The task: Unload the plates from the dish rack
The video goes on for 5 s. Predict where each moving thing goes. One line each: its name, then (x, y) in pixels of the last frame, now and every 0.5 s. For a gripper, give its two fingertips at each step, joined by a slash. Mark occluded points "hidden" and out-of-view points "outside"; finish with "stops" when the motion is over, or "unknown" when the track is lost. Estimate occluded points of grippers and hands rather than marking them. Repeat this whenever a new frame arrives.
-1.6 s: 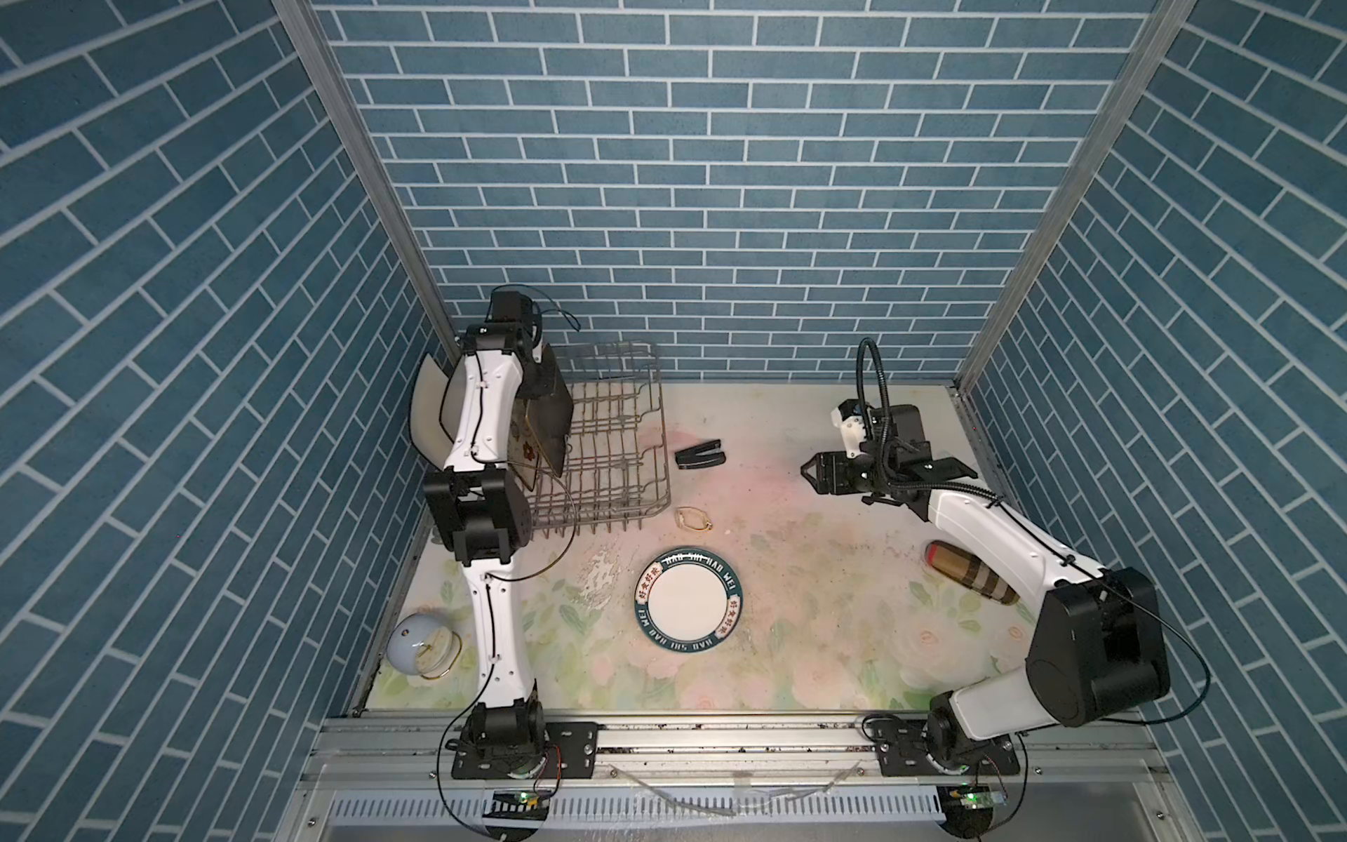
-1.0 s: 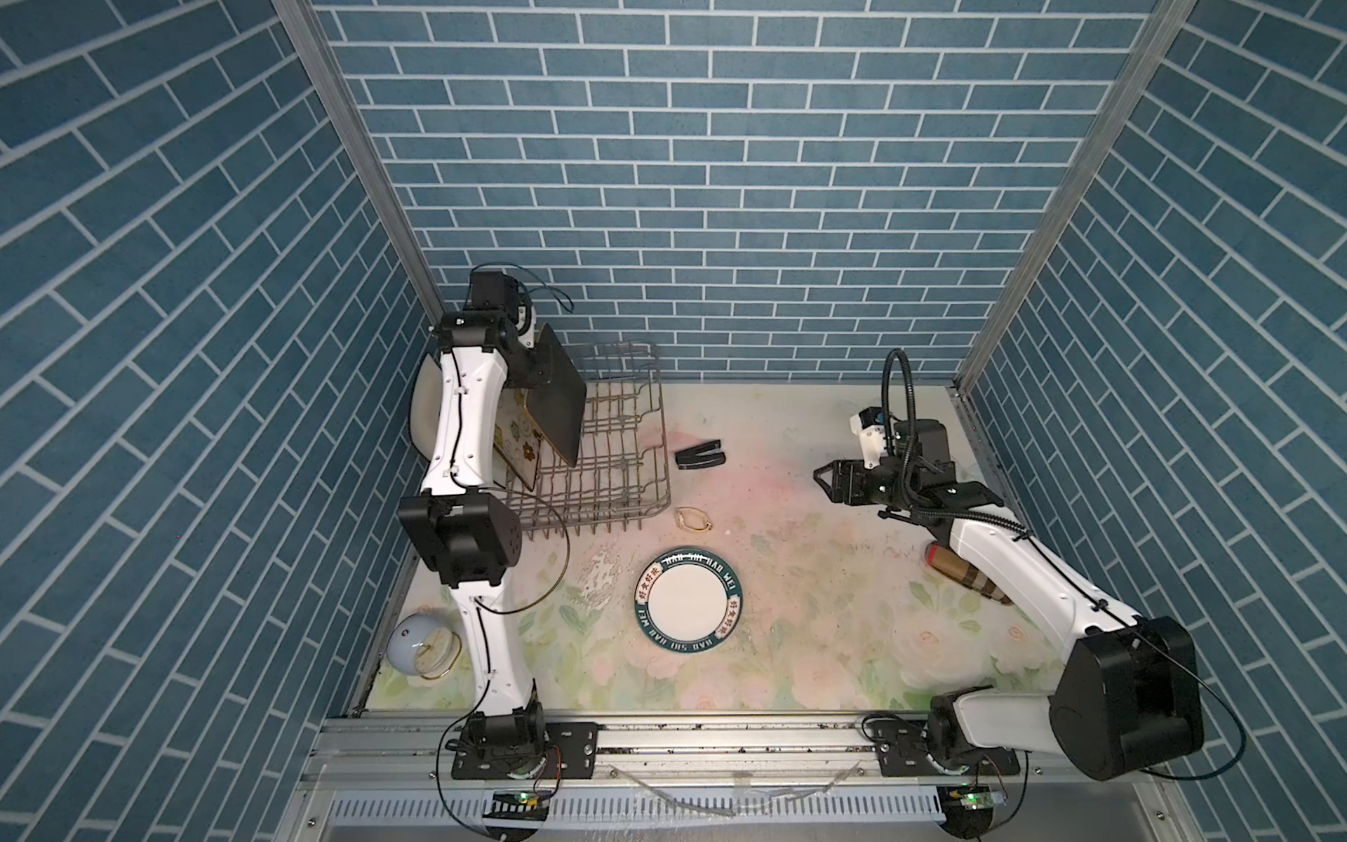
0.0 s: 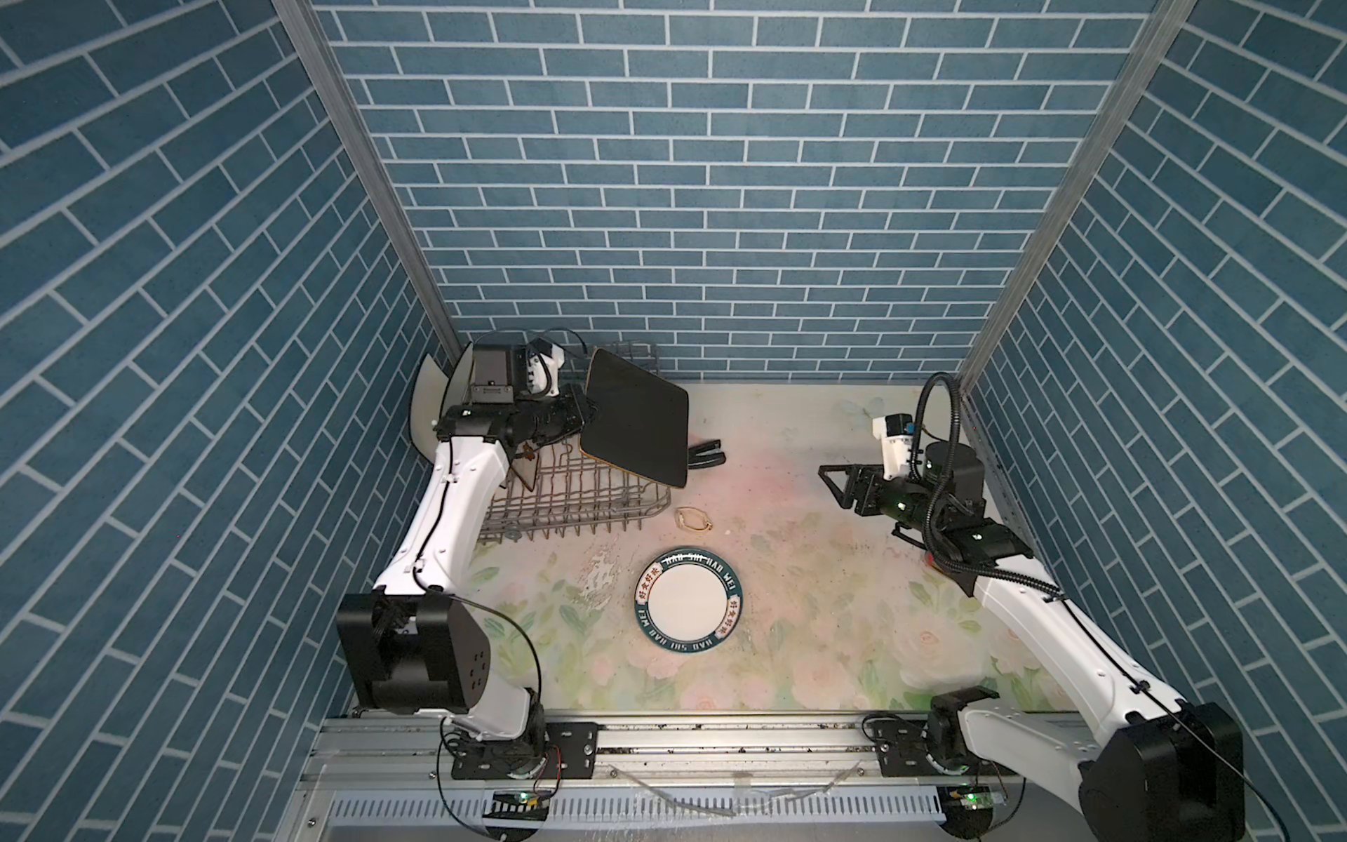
black square plate: (633, 419) (675, 428) (715, 436) (742, 439) (760, 457) (760, 459) (761, 459) (786, 459) (808, 466) (819, 477) (826, 485)
robot's left gripper: (599, 409)/(602, 407) (644, 428)/(647, 427) (674, 430)/(677, 428) (698, 428)/(700, 426) (718, 450)/(721, 449) (719, 450)/(721, 449) (720, 452)/(726, 448) (715, 440)/(726, 433) (631, 402)/(648, 402) (613, 429)/(634, 430) (607, 433)/(628, 434)
robot's right gripper: (823, 469)/(847, 469) (811, 457)/(828, 459) (803, 452)/(815, 456) (797, 445)/(805, 450) (791, 445)/(794, 449) (792, 444)/(793, 447) (794, 441)/(794, 444) (807, 432)/(808, 435) (850, 449)/(853, 452) (852, 451)/(855, 454) (846, 468)/(849, 471)

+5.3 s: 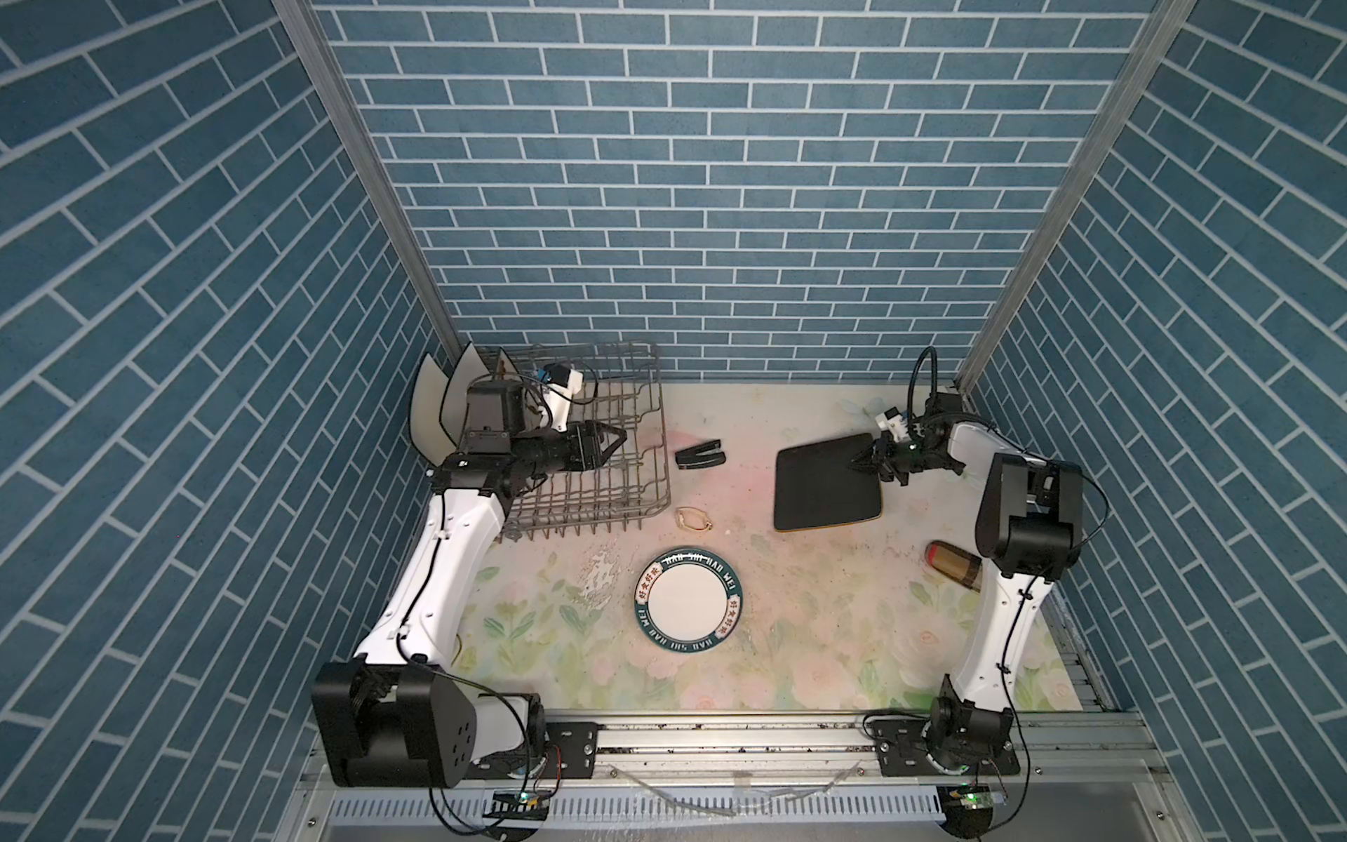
robot's left gripper: (604, 435)/(625, 435) (606, 437)/(626, 436) (608, 437)/(628, 435) (609, 439)/(628, 438) (557, 381)/(591, 382) (504, 342)/(546, 350) (475, 370)/(519, 378) (483, 396)/(521, 401) (494, 399)/(520, 402) (512, 403)/(528, 404) (517, 408)/(533, 409)
robot's right gripper: (848, 463)/(850, 466) (848, 468)/(853, 474) (851, 474)/(859, 482) (866, 479)/(876, 485) (887, 464)/(900, 469) (879, 452)/(894, 455) (824, 454)/(850, 454) (807, 456)/(831, 455) (803, 462)/(826, 461) stops

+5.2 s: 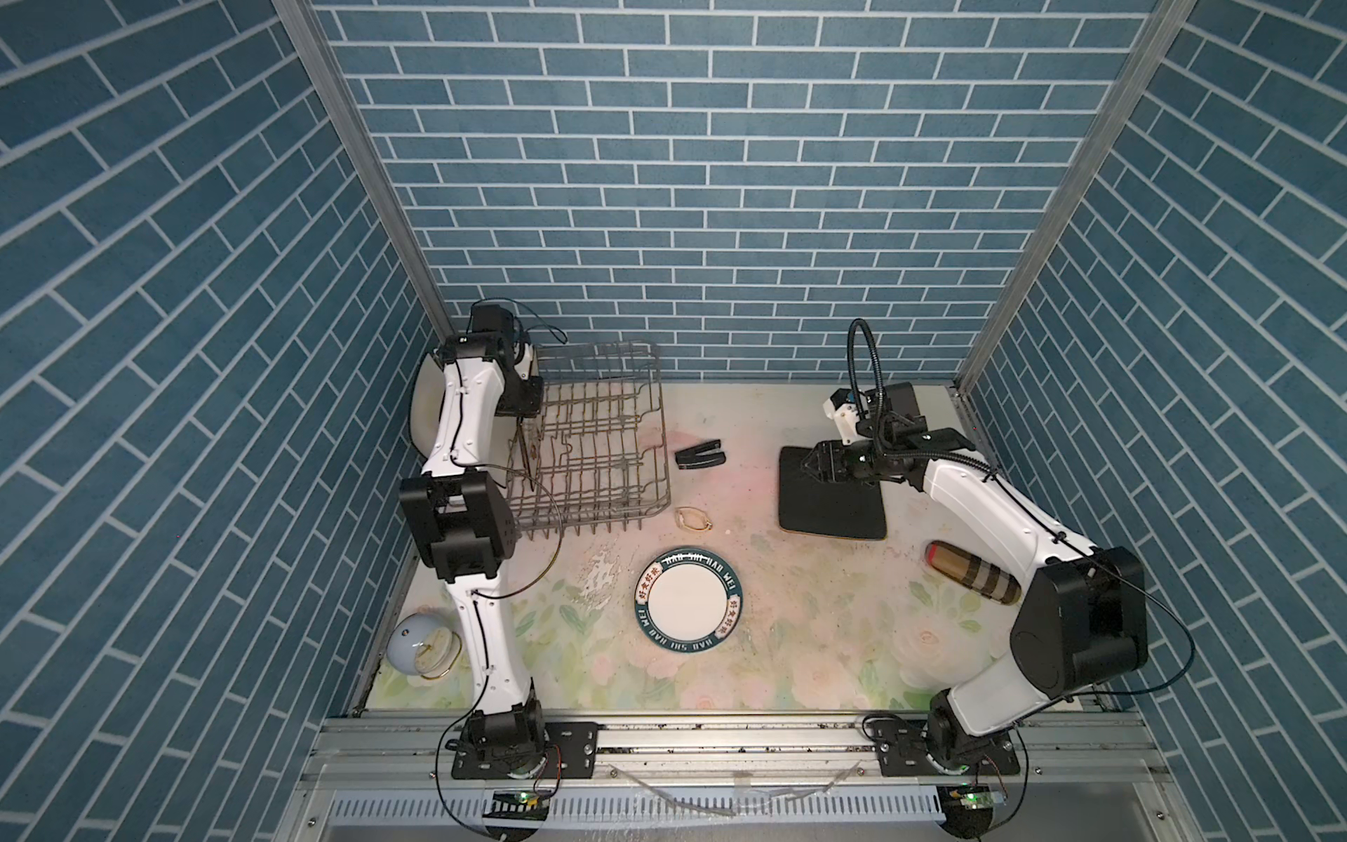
floral square plate: (530, 419) (530, 419) (524, 419) (522, 421) (524, 417) (543, 400) (594, 390) (658, 383) (713, 384) (728, 385) (730, 385)
robot's left gripper: (517, 410)/(535, 411) (515, 409)/(532, 410) (507, 408)/(514, 408) (507, 408)/(514, 409) (503, 413)/(510, 414) (513, 400)/(520, 400) (557, 390)/(563, 389) (624, 389)/(628, 387) (675, 390)/(678, 388) (692, 393)/(694, 391) (694, 394)/(696, 391)
robot's right gripper: (802, 466)/(823, 465) (802, 470)/(822, 469) (801, 472)/(820, 471) (801, 472)/(820, 472) (801, 470)/(821, 469) (803, 455)/(823, 454) (799, 442)/(818, 444) (798, 427)/(816, 431) (795, 422)/(810, 427) (797, 421)/(812, 427) (805, 416)/(820, 421)

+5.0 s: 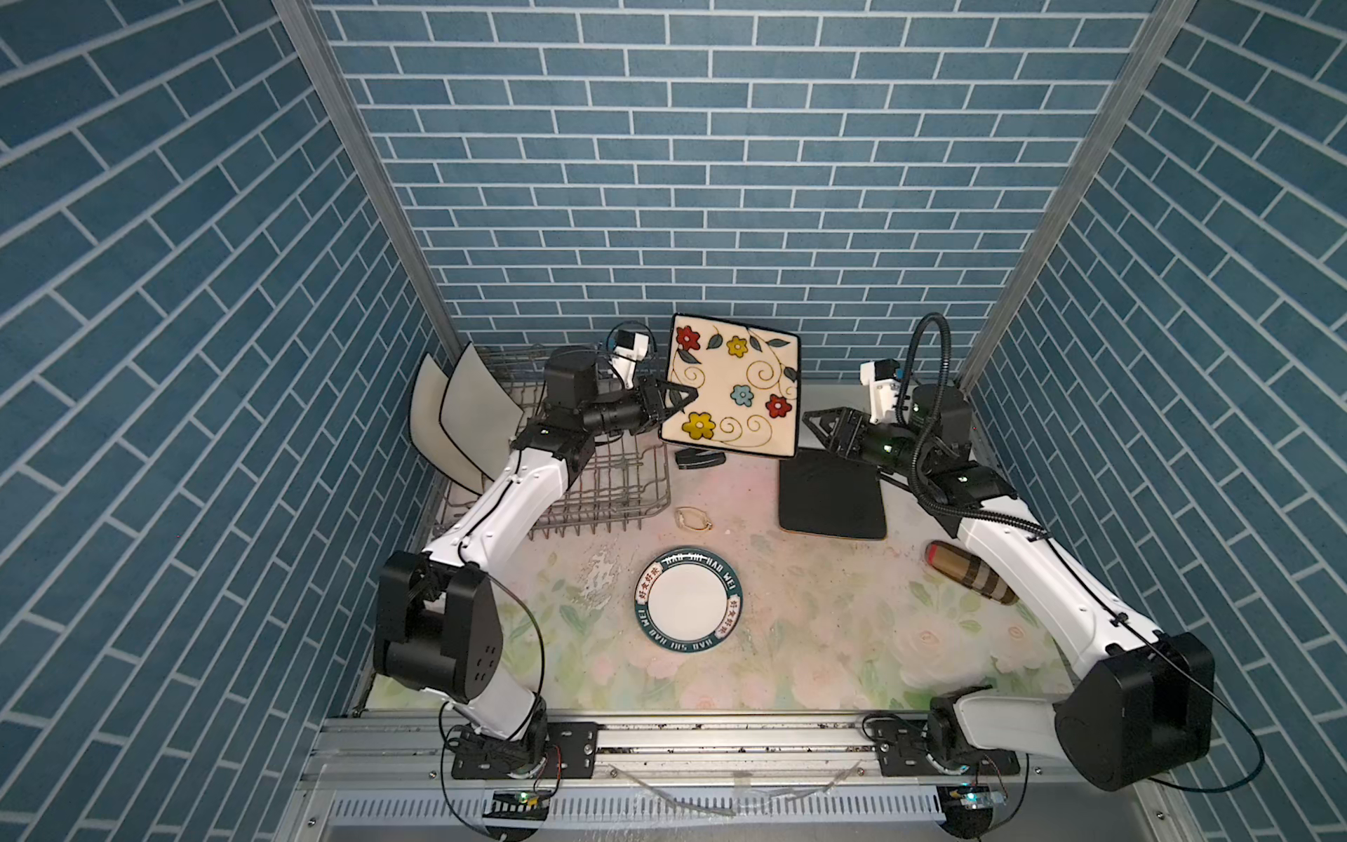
floral square plate: (730, 385) (758, 396) (772, 396) (779, 396) (780, 402) (788, 407) (808, 422) (823, 447) (828, 461) (833, 474) (836, 485)
robot's left gripper: (694, 394)/(696, 391) (718, 401)/(720, 399) (733, 402)/(734, 399) (740, 403)/(741, 400) (741, 409)/(742, 406) (741, 417)/(747, 410) (708, 381)/(717, 375) (682, 387)/(693, 383) (674, 394)/(687, 392) (665, 395)/(681, 393) (663, 396)/(681, 394)
robot's right gripper: (805, 416)/(820, 421) (800, 410)/(812, 414) (807, 404)/(814, 408) (817, 399)/(819, 402) (819, 404)/(819, 407) (819, 407)/(820, 410) (846, 425)/(847, 428) (858, 447)/(859, 449) (869, 464)/(871, 467) (867, 476)/(868, 478) (867, 485)/(868, 488)

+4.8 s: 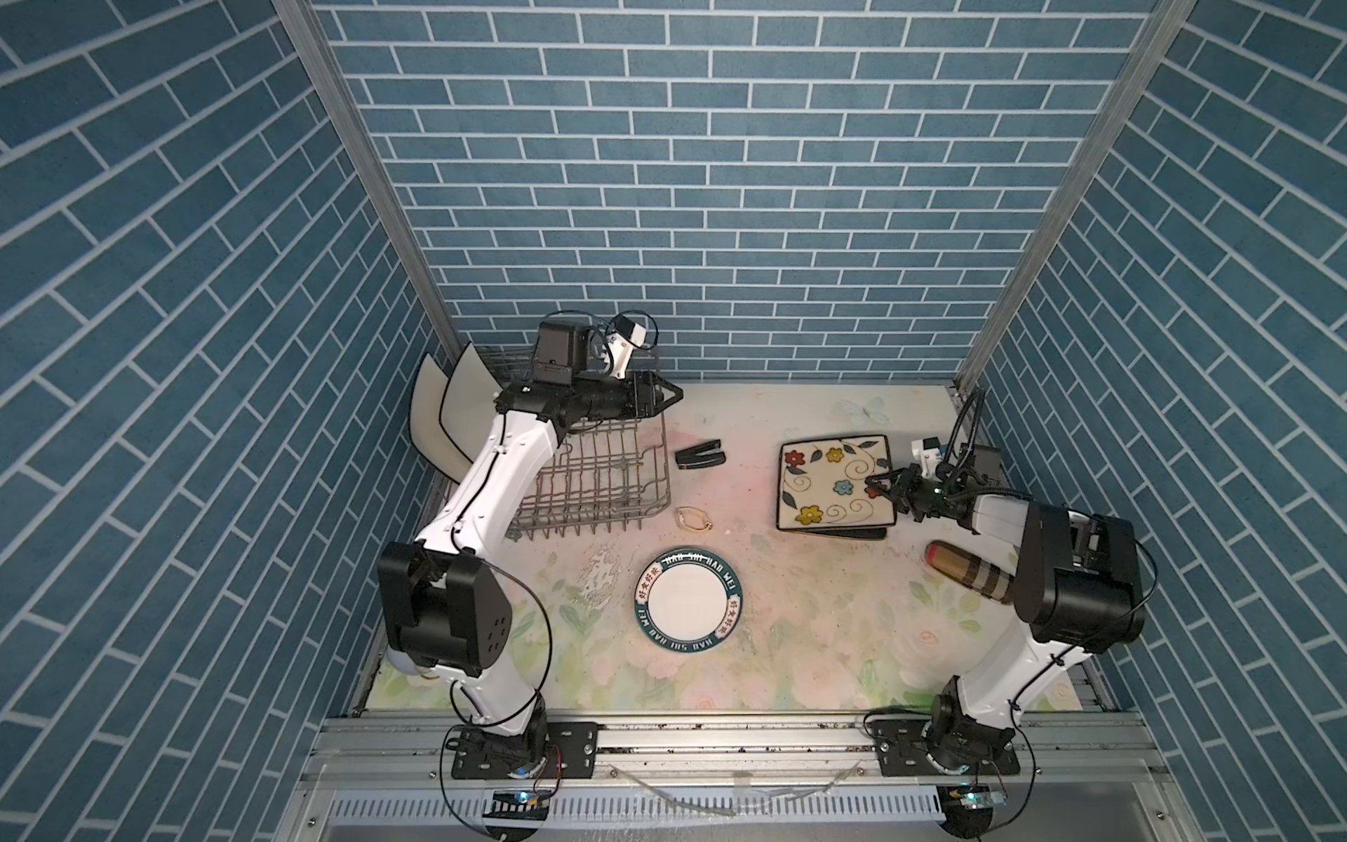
robot's left gripper: (663, 395)/(681, 393) (663, 396)/(681, 394) (663, 395)/(681, 393) (664, 399)/(682, 397) (663, 398)/(682, 397) (662, 401)/(681, 399) (638, 385)/(664, 388) (494, 334)/(546, 340) (425, 362)/(480, 364) (432, 381)/(478, 385) (435, 384)/(479, 389)
robot's right gripper: (867, 480)/(869, 482) (866, 489)/(869, 493) (868, 498)/(875, 507) (872, 494)/(880, 501) (873, 495)/(881, 502) (875, 497)/(883, 503) (877, 498)/(886, 504) (887, 454)/(918, 463) (829, 425)/(859, 423) (779, 410)/(806, 405) (770, 398)/(796, 394)

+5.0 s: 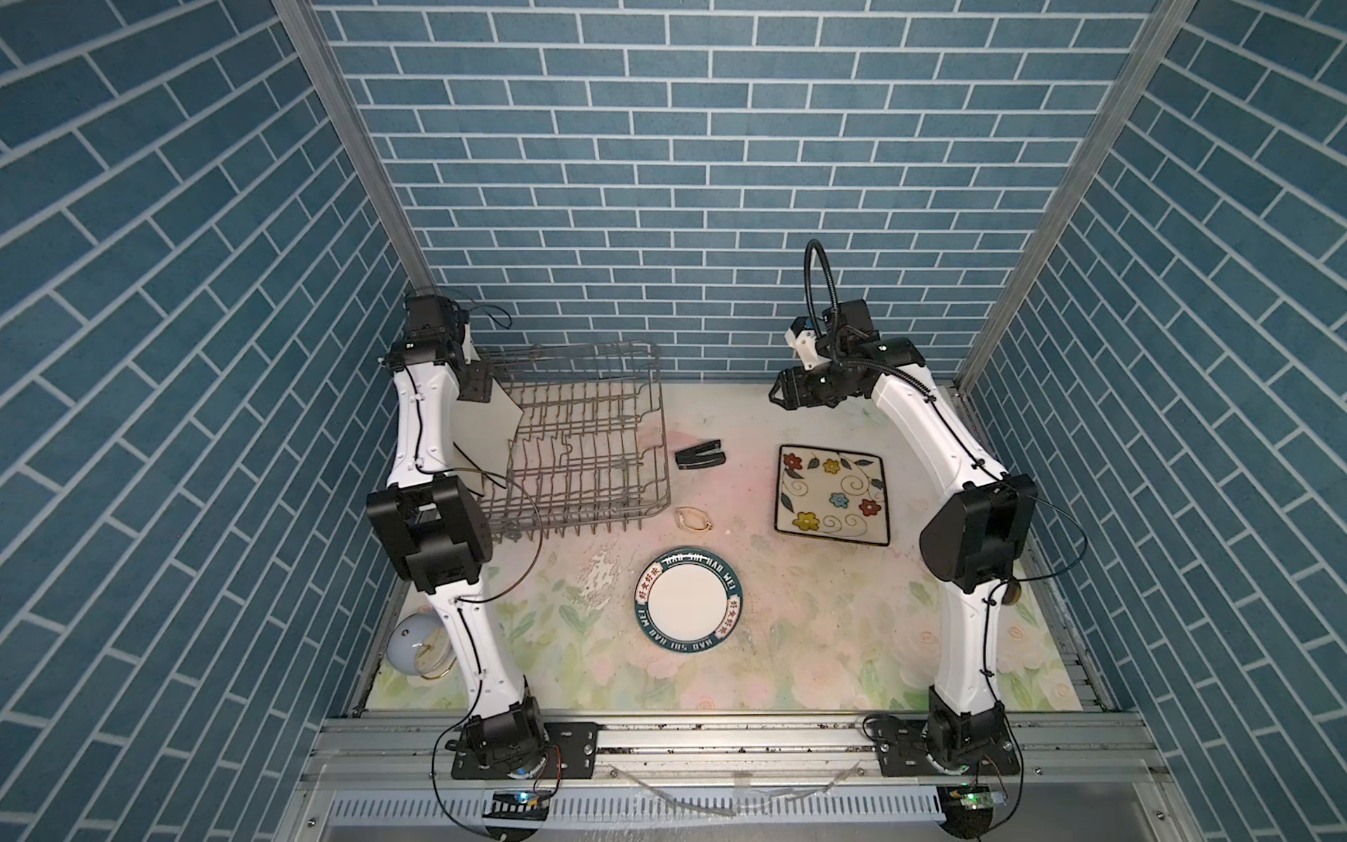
white square plate: (480, 419) (481, 417) (484, 417) (486, 417) (495, 417) (497, 415) (502, 417) (500, 418) (497, 418) (496, 421) (510, 409)
robot's left gripper: (435, 384)/(479, 389) (452, 400)/(487, 404) (459, 399)/(486, 400) (461, 398)/(488, 400) (477, 393)/(508, 395) (480, 393)/(510, 394) (492, 385)/(507, 385) (499, 385)/(513, 386) (483, 383)/(489, 384) (482, 387)/(488, 388) (480, 377)/(486, 377)
robot's right gripper: (770, 398)/(796, 394) (766, 398)/(792, 394) (764, 405)/(790, 401) (766, 411)/(792, 406) (766, 414)/(792, 409) (767, 421)/(792, 416) (767, 433)/(792, 429) (771, 437)/(796, 432) (770, 442)/(795, 438) stops

